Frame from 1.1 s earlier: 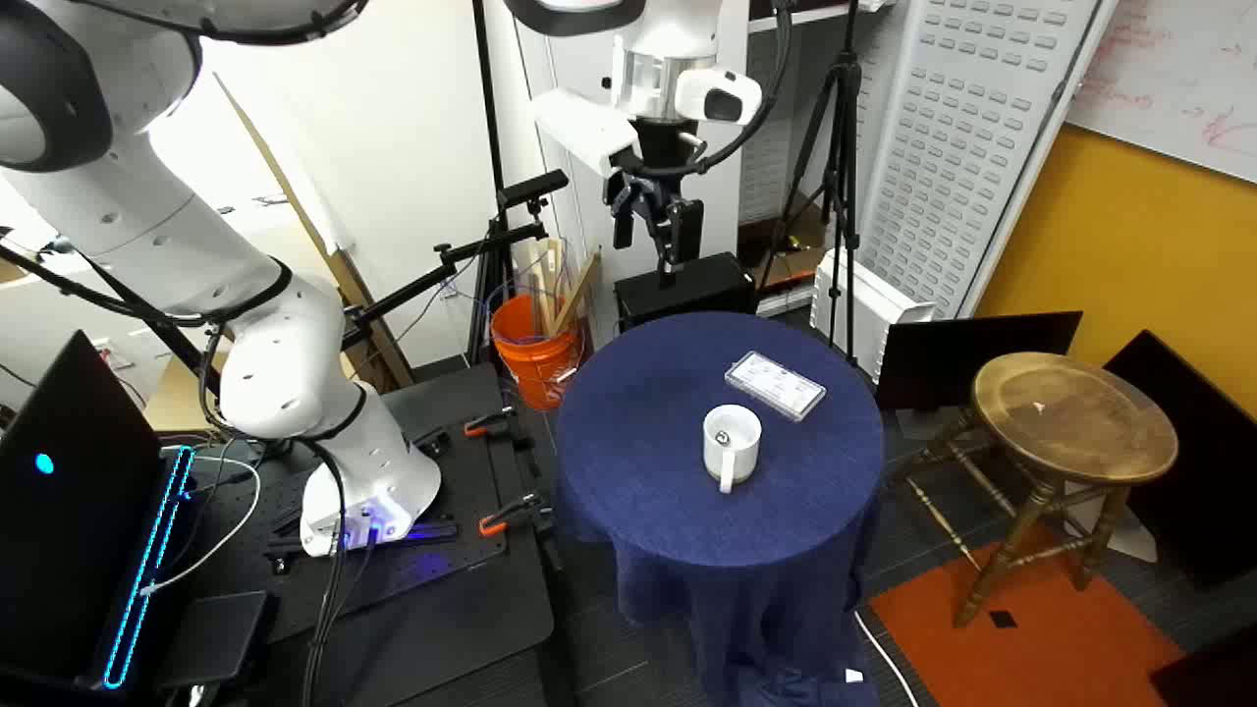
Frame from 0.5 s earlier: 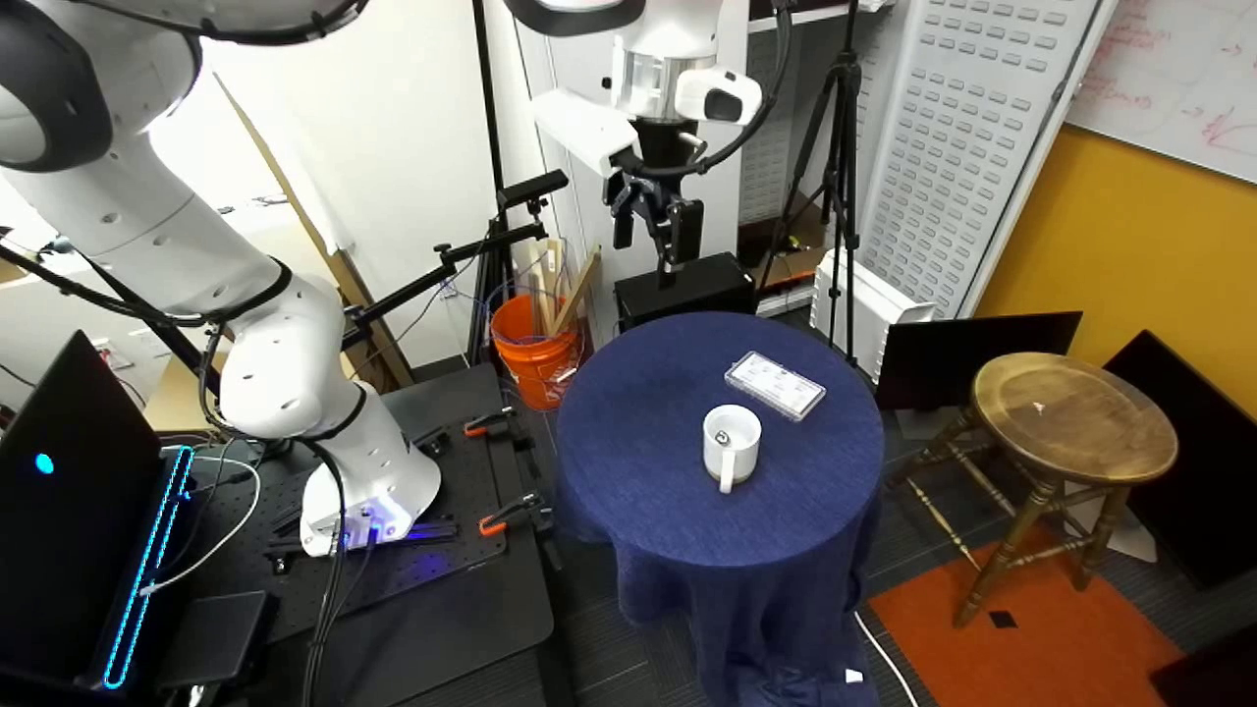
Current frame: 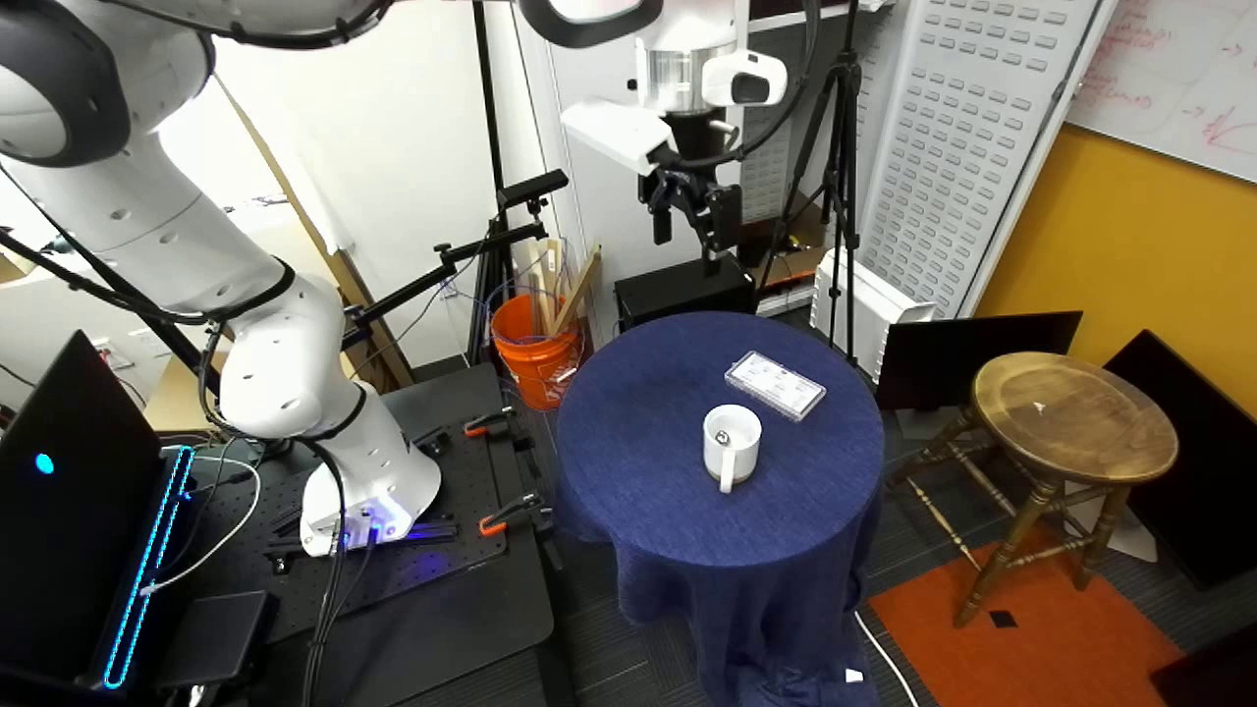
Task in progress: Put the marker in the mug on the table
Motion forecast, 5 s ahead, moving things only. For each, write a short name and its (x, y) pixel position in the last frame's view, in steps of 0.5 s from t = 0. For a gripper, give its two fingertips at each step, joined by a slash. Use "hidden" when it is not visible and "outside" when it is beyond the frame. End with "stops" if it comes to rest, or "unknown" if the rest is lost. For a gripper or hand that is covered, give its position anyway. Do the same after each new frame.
gripper: (712, 273)/(666, 243) (742, 316)/(693, 288) (768, 360)/(716, 333) (768, 370)/(716, 342) (771, 368)/(719, 341) (759, 398)/(711, 368) (752, 417)/(709, 383) (743, 441)/(702, 405) (736, 453)/(704, 422) (740, 453)/(713, 428) (733, 443)/(724, 435)

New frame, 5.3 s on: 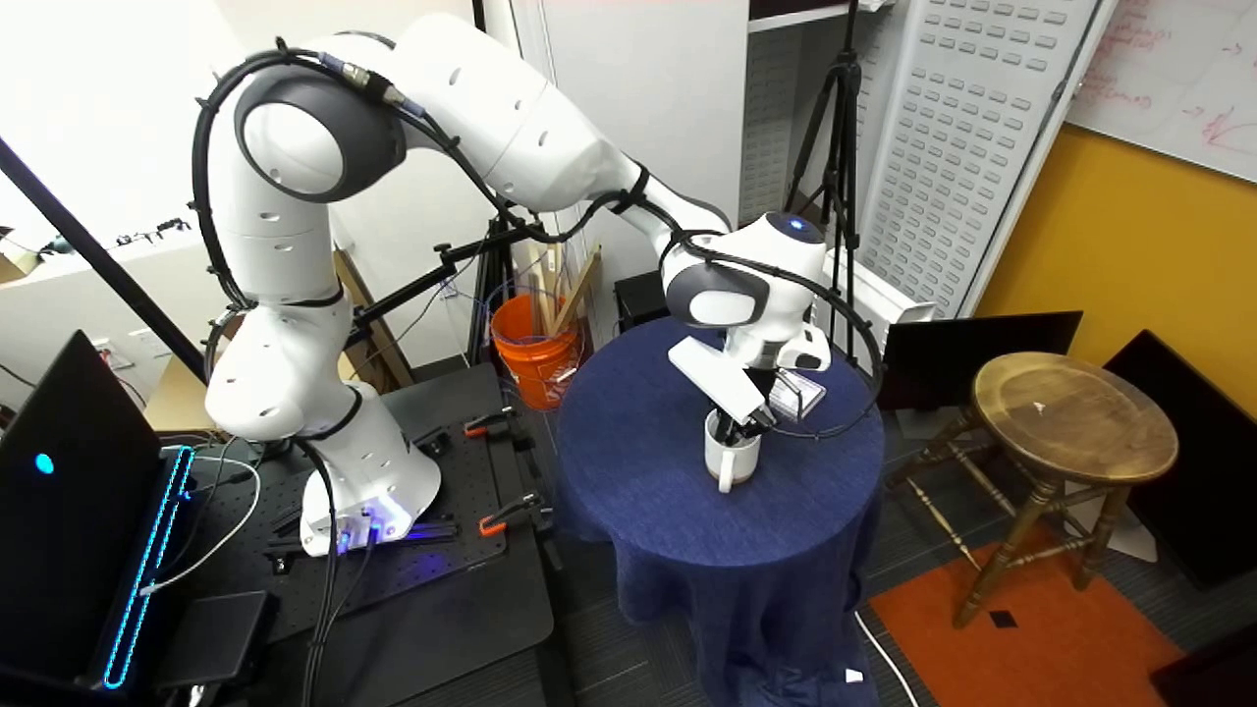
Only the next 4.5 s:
black-capped marker: (733, 448) (733, 434) (715, 401) (722, 353) (714, 329) (689, 323) (670, 311) (663, 304) (666, 316) (670, 342)
gripper: (733, 443)/(724, 435) (735, 429)/(726, 421) (711, 397)/(701, 389) (719, 346)/(708, 340) (717, 322)/(706, 319) (694, 320)/(683, 317) (676, 311)/(666, 309) (666, 304)/(657, 303) (674, 313)/(665, 311) (686, 317)/(657, 311)

